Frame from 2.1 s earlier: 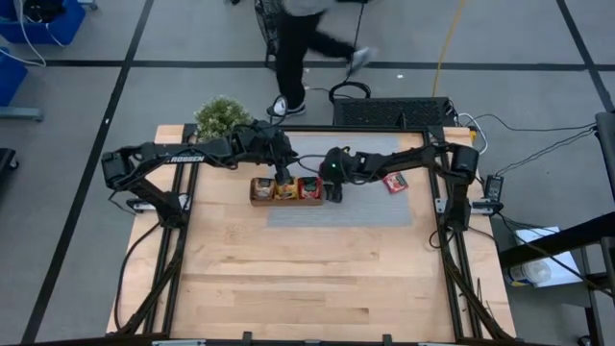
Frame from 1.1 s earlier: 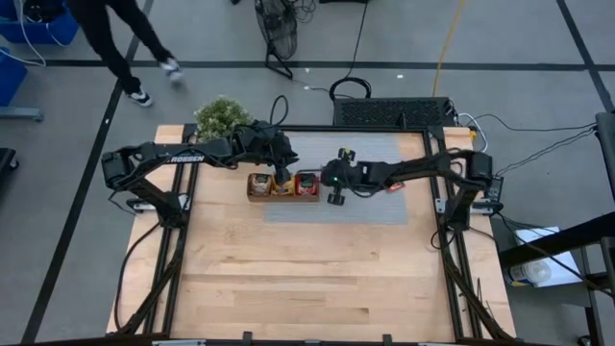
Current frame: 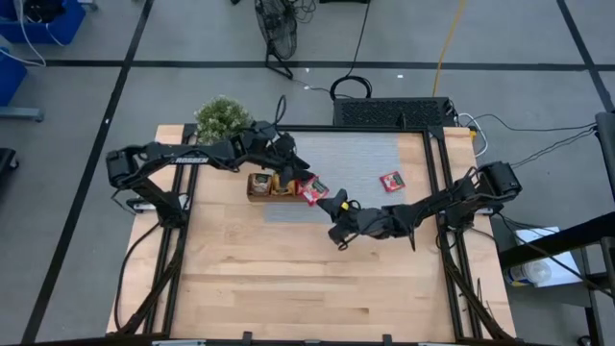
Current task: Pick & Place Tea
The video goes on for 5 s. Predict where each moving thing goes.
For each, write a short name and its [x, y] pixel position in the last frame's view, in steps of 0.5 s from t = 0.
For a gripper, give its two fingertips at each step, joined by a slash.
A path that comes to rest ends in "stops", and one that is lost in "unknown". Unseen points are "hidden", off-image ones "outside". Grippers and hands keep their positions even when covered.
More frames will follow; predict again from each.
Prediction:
red tea bag: [313, 190] [313, 187] [312, 187] [312, 180] [305, 179] stops
robot's left gripper: [310, 167]/[311, 175] [318, 179]/[317, 188] [318, 185]/[317, 188] [320, 180]/[320, 180] [305, 186]/[305, 186] [304, 185]/[304, 185] [304, 185]/[304, 185] [304, 185]/[304, 185] [304, 186]/[304, 186] [302, 167]/[302, 175] [297, 153]/[299, 169]
robot's right gripper: [316, 200]/[316, 200] [316, 197]/[316, 197] [315, 199]/[315, 199] [321, 199]/[321, 199] [321, 179]/[321, 179] [312, 186]/[316, 176] [308, 189]/[310, 179] [307, 188]/[309, 179] [305, 182]/[306, 180] [308, 178]/[308, 178] [312, 184]/[312, 184]

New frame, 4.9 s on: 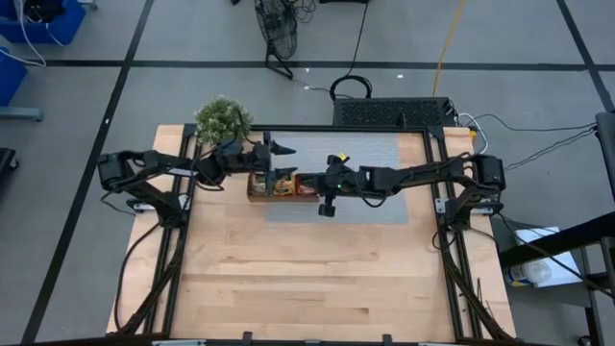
red tea bag: hidden hidden hidden hidden hidden hidden [392, 182] hidden [325, 169] [322, 170] [319, 172]
robot's left gripper: [298, 153]/[299, 169] [298, 155]/[298, 170] [298, 155]/[298, 170] [298, 156]/[298, 171] [298, 156]/[298, 171] [298, 156]/[298, 170] [298, 157]/[298, 170] [298, 157]/[298, 170] [312, 166]/[313, 176] [318, 159]/[321, 169] [318, 160]/[320, 168]
robot's right gripper: [311, 185]/[311, 185] [309, 191]/[309, 191] [307, 191]/[308, 189] [307, 187]/[309, 178] [360, 188]/[365, 178] [382, 187]/[390, 179] [386, 191]/[391, 187] [381, 185]/[382, 185] [326, 178]/[326, 177] [320, 176]/[320, 176] [318, 178]/[318, 177]

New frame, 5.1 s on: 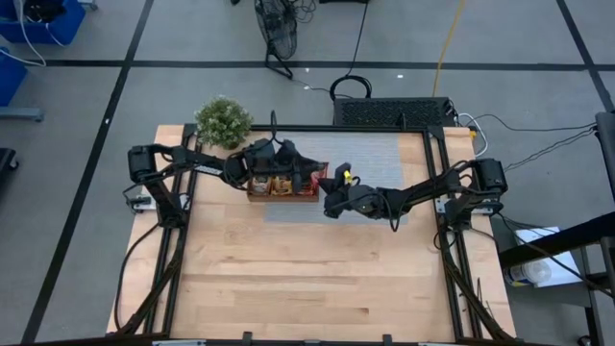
red tea bag: [318, 173] [313, 180] [304, 180] stops
robot's left gripper: [319, 162]/[320, 167] [318, 175]/[318, 175] [306, 186]/[306, 186] [309, 190]/[309, 190] [311, 181]/[310, 185] [299, 162]/[299, 174] [235, 164]/[237, 174] [239, 176]/[241, 184] stops
robot's right gripper: [317, 179]/[317, 179] [316, 190]/[318, 185] [322, 186]/[324, 181] [321, 185]/[323, 180] [321, 185]/[323, 180] [324, 185]/[326, 180] [364, 177]/[367, 172] [381, 179]/[384, 174] stops

